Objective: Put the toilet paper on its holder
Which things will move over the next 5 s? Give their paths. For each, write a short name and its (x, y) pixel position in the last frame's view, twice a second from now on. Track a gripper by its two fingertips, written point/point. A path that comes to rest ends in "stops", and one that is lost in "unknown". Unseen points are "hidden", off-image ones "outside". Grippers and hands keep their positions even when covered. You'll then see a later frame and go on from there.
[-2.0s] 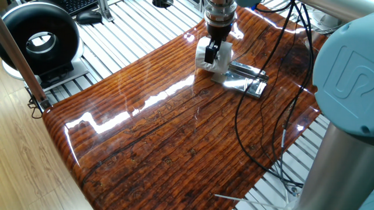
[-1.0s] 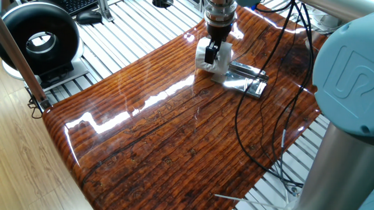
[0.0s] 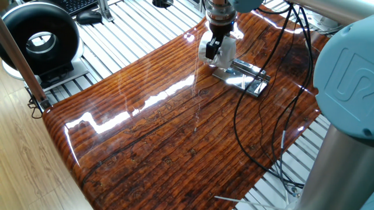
white toilet paper roll: (217, 50) (217, 50) (217, 50) (218, 43) (218, 40) (217, 39) (216, 41) (216, 44) (216, 46) (216, 47) (216, 49)
gripper: (220, 52)/(220, 52) (218, 53)/(218, 53) (219, 49)/(219, 49) (221, 44)/(221, 44) (221, 43)/(221, 43) (219, 41)/(219, 41) (218, 42)/(218, 42) (218, 45)/(218, 45) (219, 47)/(219, 47) (219, 49)/(219, 49) (219, 50)/(219, 50)

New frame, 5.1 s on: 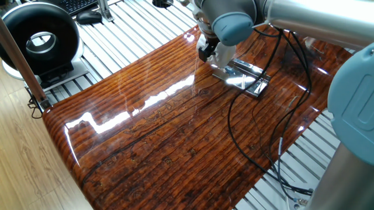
white toilet paper roll: (216, 50) (216, 50) (216, 51) (216, 51) (219, 53) (223, 55) (224, 56) (229, 59) (232, 63) (234, 65) (235, 67)
chrome toilet paper holder: (243, 77) (243, 77) (243, 77) (243, 77) (242, 77) (241, 78) (242, 78) (245, 81) (245, 85) stops
gripper: (218, 51)/(219, 50) (219, 52)/(219, 52) (221, 52)/(221, 52) (222, 54)/(222, 54) (224, 55)/(224, 55) (226, 57)/(226, 57) (229, 58)/(230, 58) (232, 62)/(232, 61) (234, 65)/(234, 64) (235, 67)/(235, 67) (237, 69)/(238, 69)

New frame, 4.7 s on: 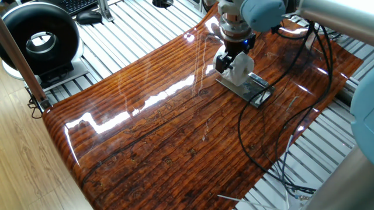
white toilet paper roll: (234, 65) (237, 69) (238, 70) (238, 70) (242, 76) (245, 80) (243, 81) (241, 82) stops
chrome toilet paper holder: (245, 86) (245, 88) (244, 89) (244, 89) (244, 91) (243, 92) (242, 94) stops
gripper: (235, 67)/(235, 67) (237, 69)/(237, 69) (239, 72)/(239, 72) (241, 77)/(241, 77) (243, 80)/(243, 80) (245, 81)/(246, 81) (245, 83)/(245, 82) (238, 87)/(247, 81) (235, 88)/(248, 79) stops

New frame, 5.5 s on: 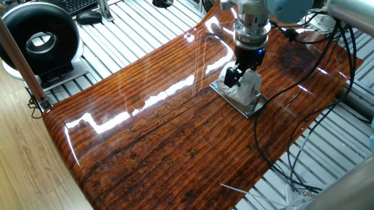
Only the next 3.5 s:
gripper: (234, 91)/(249, 79) (237, 88)/(250, 76) (236, 85)/(250, 73) (228, 82)/(240, 74) (212, 80)/(218, 77) (206, 77)/(210, 76) (207, 74)/(208, 73) (207, 73)/(207, 72)

